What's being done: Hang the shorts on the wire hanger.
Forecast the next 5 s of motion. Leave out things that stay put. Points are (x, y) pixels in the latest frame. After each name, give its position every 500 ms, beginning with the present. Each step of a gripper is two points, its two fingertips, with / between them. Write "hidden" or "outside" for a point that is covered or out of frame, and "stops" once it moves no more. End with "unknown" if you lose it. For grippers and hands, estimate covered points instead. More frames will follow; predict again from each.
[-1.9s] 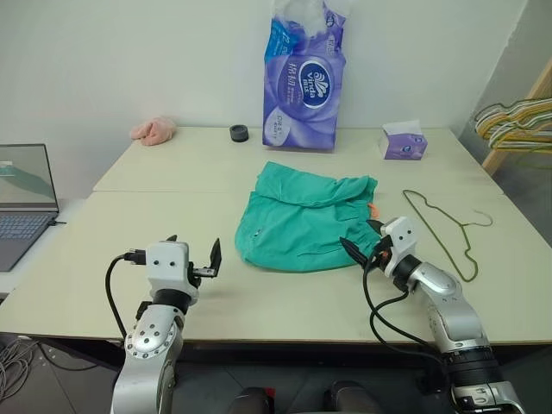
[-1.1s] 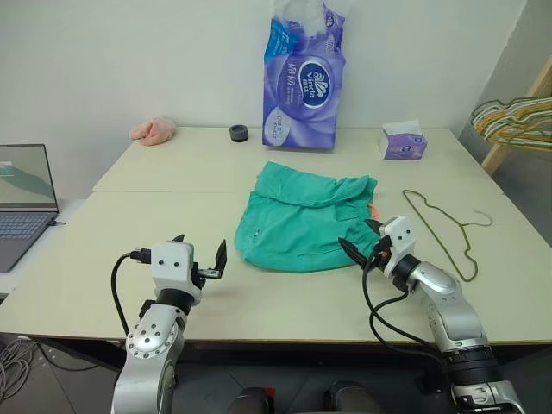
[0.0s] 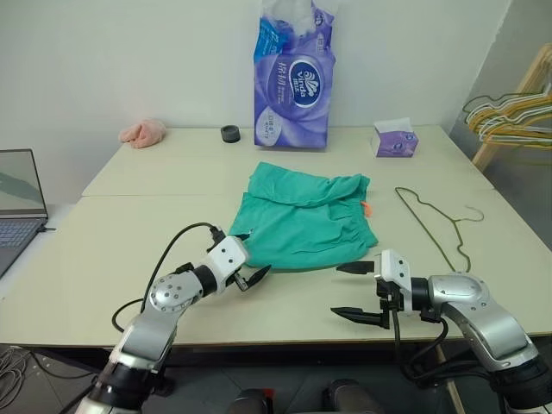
teal green shorts: (303, 218) (300, 217) (295, 212) (289, 203) (273, 206) (255, 213) (251, 248) (264, 270) (267, 281) (267, 288) (266, 295)
olive green wire hanger: (442, 226) (436, 223) (426, 219) (419, 217) (408, 216) (396, 216) (403, 216) (414, 218) (413, 217) (414, 215) (415, 213)
left gripper: (250, 235)/(271, 266) (255, 241)/(267, 262) (258, 232)/(263, 238) (250, 204)/(254, 206) (233, 219)/(237, 223) (215, 247)/(218, 251) (206, 310)/(210, 314) (217, 344)/(221, 348) (222, 351)/(227, 358) (241, 299)/(249, 318) (261, 247)/(271, 279)
right gripper: (336, 268)/(330, 309) (345, 260)/(336, 297) (345, 228)/(339, 261) (328, 226)/(327, 236) (318, 219)/(317, 224) (309, 210)/(309, 213) (319, 258)/(320, 262) (344, 304)/(346, 310) (354, 308)/(356, 316) (380, 272)/(379, 278) (407, 236)/(403, 240)

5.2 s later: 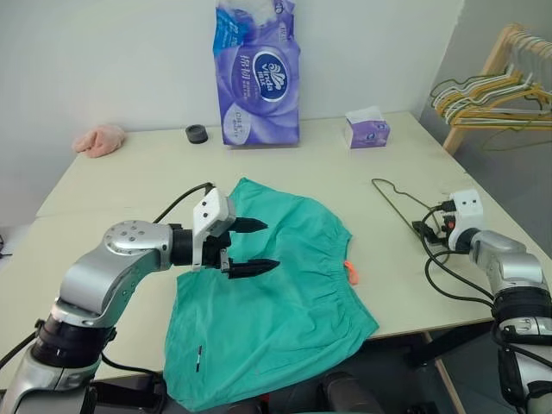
teal green shorts: (266, 298) (255, 302) stops
olive green wire hanger: (416, 212) (399, 210) (393, 206) (344, 192) (294, 199) (277, 206) (274, 205) (277, 210) (281, 219) (285, 228) (289, 227)
left gripper: (268, 226)/(280, 263) (281, 227)/(288, 267) (270, 219)/(280, 255) (221, 198)/(241, 223) (223, 231)/(238, 248) (235, 247)/(246, 265) (241, 257)/(248, 267) (242, 260)/(246, 265) (240, 258)/(244, 263) (237, 255)/(241, 260) (233, 245)/(238, 254)
right gripper: (417, 222)/(412, 225) (428, 227)/(419, 228) (417, 222)/(412, 226) (382, 199)/(378, 203) (334, 180)/(332, 185) (318, 185)/(317, 189) (315, 185)/(315, 189) (318, 196)/(318, 200) (323, 214)/(323, 220) (328, 232)/(329, 239) (333, 242)/(332, 249)

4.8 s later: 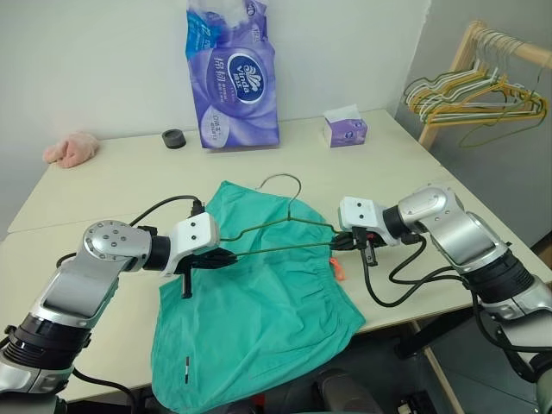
olive green wire hanger: (286, 230) (292, 223) (349, 229) (398, 260) (388, 263) (391, 268) (392, 266) (387, 262) (363, 258) (335, 247) (312, 230)
left gripper: (235, 254)/(238, 260) (230, 230)/(239, 245) (221, 228)/(234, 251) (226, 233)/(237, 263) (230, 234)/(239, 266) (232, 236)/(242, 269) (232, 237)/(242, 270) (232, 238)/(242, 271) (229, 239)/(241, 271) (225, 228)/(239, 260) (216, 193)/(233, 224)
right gripper: (330, 240)/(330, 248) (336, 245)/(335, 251) (381, 266)/(378, 271) (421, 312)/(418, 316) (412, 314)/(409, 319) (412, 320)/(409, 324) (411, 318)/(408, 323) (404, 314)/(401, 318) (381, 308)/(378, 311) (352, 294)/(349, 298) (342, 272)/(339, 276)

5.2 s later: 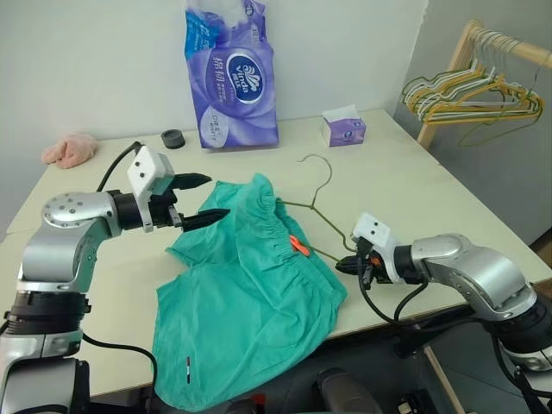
teal green shorts: (245, 295) (241, 299) (237, 299) (236, 299) (236, 300) (236, 300) (232, 300) (233, 300) (238, 299) (263, 296) (279, 293)
olive green wire hanger: (304, 223) (285, 231) (279, 232) (279, 229) (279, 224) (277, 222) (277, 220) (277, 219) (278, 216) (285, 209) (283, 217)
left gripper: (212, 179)/(230, 210) (236, 200)/(242, 238) (232, 219)/(242, 251) (241, 248)/(245, 251) (239, 249)/(242, 253) (238, 248)/(241, 251) (239, 246)/(242, 250) (239, 245)/(243, 249) (240, 245)/(244, 248) (243, 249)/(247, 252) (235, 260)/(239, 263)
right gripper: (337, 263)/(335, 267) (328, 260)/(326, 265) (325, 256)/(324, 261) (330, 247)/(329, 253) (383, 229)/(379, 268) (347, 275)/(330, 301) (321, 293)/(310, 307) (321, 301)/(308, 313) (323, 293)/(309, 306) (343, 260)/(336, 268) (355, 242)/(350, 248)

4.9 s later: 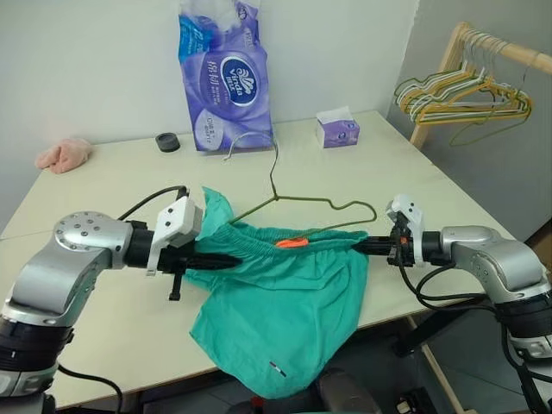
teal green shorts: (279, 293) (278, 294) (274, 292) (275, 290) (276, 292) (275, 292) (274, 292) (280, 290) (285, 290) (288, 292) (301, 288)
olive green wire hanger: (285, 213) (271, 231) (262, 240) (264, 239) (269, 244) (272, 245) (275, 247) (282, 235) (290, 236) (295, 238) (320, 235)
left gripper: (239, 258)/(242, 261) (222, 267)/(225, 270) (212, 266)/(216, 269) (216, 263)/(219, 267) (222, 268)/(225, 272) (225, 269)/(228, 273) (229, 270)/(232, 273) (219, 233)/(234, 267) (214, 229)/(222, 259) (222, 224)/(216, 241) (215, 221)/(212, 232)
right gripper: (355, 241)/(351, 247) (353, 246)/(348, 251) (346, 238)/(341, 246) (328, 231)/(322, 249) (344, 234)/(336, 266) (328, 246)/(323, 265) (313, 257)/(310, 264) (322, 256)/(321, 261) (332, 258)/(330, 262) (337, 264)/(335, 268) (356, 269)/(354, 273)

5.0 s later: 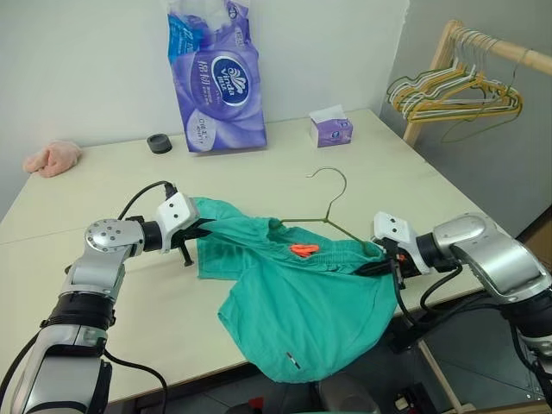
teal green shorts: (301, 288) (306, 285) (306, 285) (312, 271) (386, 266) (437, 256) (487, 246) (526, 240) (519, 227) (513, 215) (507, 205)
olive green wire hanger: (320, 235) (324, 232) (321, 229) (344, 203) (448, 220) hidden hidden hidden hidden hidden hidden
left gripper: (215, 221)/(212, 232) (212, 227)/(216, 237) (221, 223)/(233, 245) (232, 219)/(246, 239) (313, 216)/(323, 241) (345, 207)/(355, 234) (376, 199)/(387, 227) (408, 189)/(419, 219) (420, 184)/(429, 216) (431, 180)/(438, 213) (431, 172)/(438, 205)
right gripper: (356, 269)/(354, 273) (359, 269)/(356, 273) (354, 267)/(351, 271) (363, 248)/(360, 251) (448, 263)/(445, 267) outside outside outside outside outside outside

